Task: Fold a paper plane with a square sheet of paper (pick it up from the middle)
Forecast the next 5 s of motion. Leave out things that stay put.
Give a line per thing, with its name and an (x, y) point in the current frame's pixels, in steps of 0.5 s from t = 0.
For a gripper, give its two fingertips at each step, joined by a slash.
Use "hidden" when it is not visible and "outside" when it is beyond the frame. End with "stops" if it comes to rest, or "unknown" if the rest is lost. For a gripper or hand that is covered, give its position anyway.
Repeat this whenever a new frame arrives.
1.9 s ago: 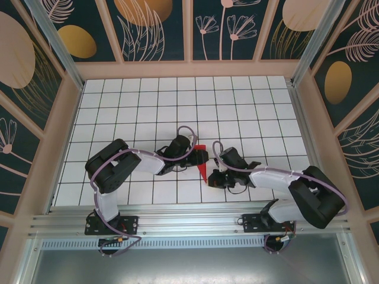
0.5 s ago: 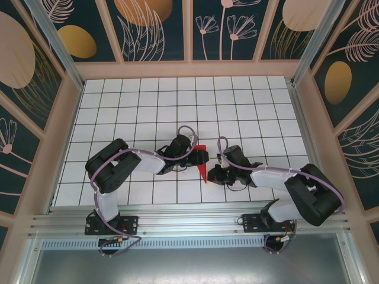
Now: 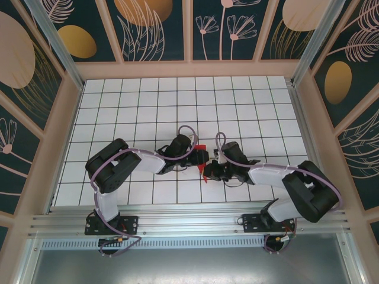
robot's left gripper: (202, 158)/(208, 157) (202, 158)/(208, 157) (202, 158)/(208, 157) (202, 158)/(208, 157) (202, 158)/(208, 157) (202, 158)/(208, 156) (201, 154)/(207, 154) (199, 150)/(205, 150) (194, 145)/(199, 145) (188, 140)/(194, 139) (189, 138)/(194, 137)
robot's right gripper: (203, 173)/(203, 174) (205, 179)/(206, 179) (209, 185)/(210, 185) (202, 169)/(203, 170) (201, 173)/(202, 174) stops

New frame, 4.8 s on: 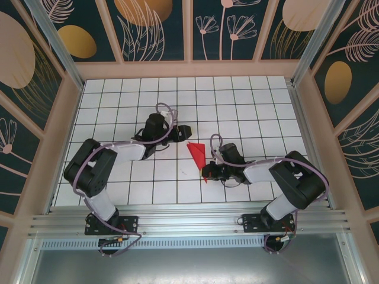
robot's left gripper: (186, 131)/(192, 131) (199, 152)/(204, 150) (198, 153)/(204, 152) (191, 146)/(197, 145) (190, 145)/(196, 143) (185, 138)/(191, 136) (191, 148)/(197, 146) (199, 155)/(205, 153) (197, 156)/(204, 154) (194, 157)/(201, 154) (191, 162)/(199, 160)
robot's right gripper: (202, 174)/(202, 174) (201, 174)/(201, 175) (201, 175)/(201, 175) (201, 175)/(201, 175) (201, 175)/(201, 175) (201, 175)/(201, 175) (201, 175)/(202, 175) (202, 175)/(202, 175) (206, 169)/(209, 170) (215, 170)/(218, 171) (215, 169)/(219, 170)

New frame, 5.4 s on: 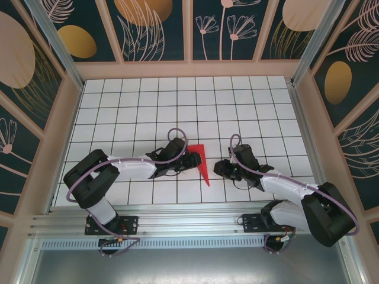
red paper plane: (198, 159) (199, 159) (197, 160) (195, 162) (196, 163) (196, 163) (196, 163) (196, 162) (203, 151) (202, 154) (202, 155)
robot's left gripper: (192, 163)/(200, 160) (192, 161)/(192, 161) (188, 163)/(188, 163) (189, 162)/(189, 162) (189, 164)/(189, 164) (189, 164)/(189, 164) (189, 164)/(189, 164) (188, 164)/(190, 163) (177, 152)/(183, 150) (171, 155)/(178, 153) (170, 156)/(177, 154)
robot's right gripper: (215, 168)/(219, 170) (213, 168)/(219, 170) (210, 165)/(217, 167) (201, 165)/(209, 167) (198, 167)/(207, 169) (193, 169)/(201, 170) (195, 172)/(200, 172) (198, 170)/(198, 170) (206, 157)/(206, 157) (205, 160)/(205, 160) (202, 161)/(205, 161)

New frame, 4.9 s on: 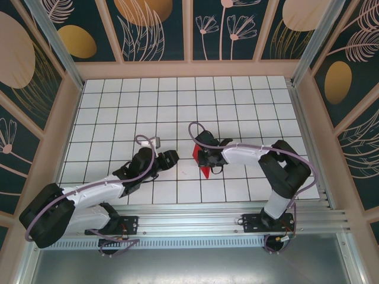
red paper plane: (202, 156) (201, 155) (200, 154) (200, 154) (200, 153) (200, 151) (199, 145) (198, 141) stops
robot's left gripper: (170, 156)/(177, 154) (170, 156)/(177, 154) (171, 156)/(178, 154) (172, 158)/(179, 156) (172, 159)/(179, 157) (172, 160)/(179, 157) (172, 159)/(179, 157) (167, 154)/(175, 152) (141, 146)/(156, 143) (119, 148)/(141, 143) (117, 149)/(139, 144)
robot's right gripper: (204, 162)/(206, 162) (198, 160)/(204, 160) (198, 157)/(206, 156) (198, 155)/(206, 154) (197, 156)/(207, 155) (200, 152)/(202, 151) (201, 140)/(202, 140) (197, 138)/(206, 138) (232, 112)/(250, 116) (264, 137)/(281, 143) (260, 127)/(275, 130)

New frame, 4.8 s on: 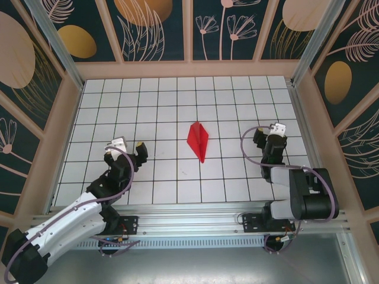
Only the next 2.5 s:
robot's left gripper: (117, 149)/(139, 143) (114, 146)/(136, 141) (102, 138)/(123, 130) (99, 138)/(120, 132) (100, 136)/(122, 132) (100, 130)/(121, 126)

